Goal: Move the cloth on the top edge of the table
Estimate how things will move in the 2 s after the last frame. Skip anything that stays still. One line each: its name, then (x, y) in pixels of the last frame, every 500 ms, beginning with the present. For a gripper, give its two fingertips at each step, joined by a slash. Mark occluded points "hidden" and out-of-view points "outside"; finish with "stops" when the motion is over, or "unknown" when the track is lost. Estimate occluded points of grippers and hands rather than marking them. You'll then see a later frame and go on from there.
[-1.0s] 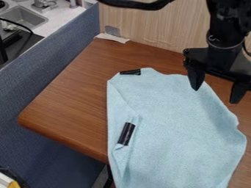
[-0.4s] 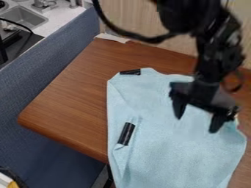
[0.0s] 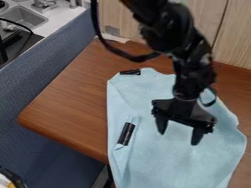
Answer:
light blue cloth: (173, 135) (178, 129) (183, 122) (171, 105) (160, 96)
black robot gripper: (162, 134)/(194, 145) (166, 127)/(196, 136) (170, 120)/(198, 128) (161, 102)/(187, 108) (151, 93)/(175, 98)

